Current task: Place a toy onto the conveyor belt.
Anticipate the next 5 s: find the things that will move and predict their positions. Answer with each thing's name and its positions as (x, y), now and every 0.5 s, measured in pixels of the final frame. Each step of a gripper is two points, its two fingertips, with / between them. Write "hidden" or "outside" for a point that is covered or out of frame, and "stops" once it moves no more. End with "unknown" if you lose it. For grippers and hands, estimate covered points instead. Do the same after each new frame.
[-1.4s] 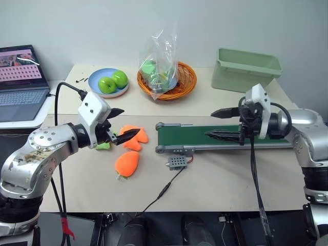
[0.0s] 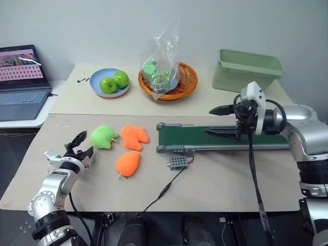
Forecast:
green plush toy: (104, 137) (105, 136) (107, 135) (108, 136) (91, 122) (118, 99) (144, 104) (156, 116) (164, 121) (173, 126) (174, 126)
left gripper: (87, 132)/(93, 147) (91, 131)/(96, 147) (96, 129)/(99, 146) (100, 133)/(102, 141) (84, 122)/(86, 125) (114, 99)/(115, 105) (144, 105)/(145, 109) (156, 117)/(157, 119) (164, 121)/(165, 123) (174, 126)/(175, 128) (175, 126)/(176, 128)
right gripper: (209, 113)/(203, 131) (213, 110)/(206, 129) (217, 108)/(208, 127) (218, 108)/(210, 126) (219, 108)/(210, 126) (217, 107)/(208, 125) (216, 107)/(207, 125) (217, 107)/(208, 126) (225, 109)/(214, 128) (230, 111)/(218, 129) (232, 112)/(219, 130)

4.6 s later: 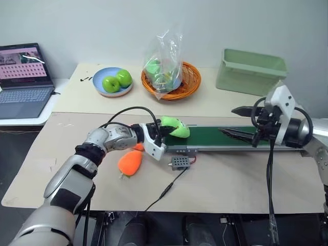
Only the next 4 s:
green plush toy: (175, 127) (173, 126) (192, 130) (216, 129) (242, 128) (269, 128) (284, 128) hidden hidden
left gripper: (176, 127)/(177, 129) (174, 126)/(175, 128) (182, 113)/(177, 137) (147, 114)/(153, 135) (135, 114)/(147, 133) (128, 114)/(142, 131) (125, 110)/(141, 126) (127, 108)/(142, 124) (128, 107)/(143, 123)
right gripper: (231, 111)/(218, 129) (232, 113)/(219, 130) (232, 113)/(219, 130) (233, 111)/(221, 130) (222, 108)/(214, 126) (216, 105)/(209, 124) (215, 105)/(207, 124) (216, 105)/(208, 124) (218, 105)/(209, 123)

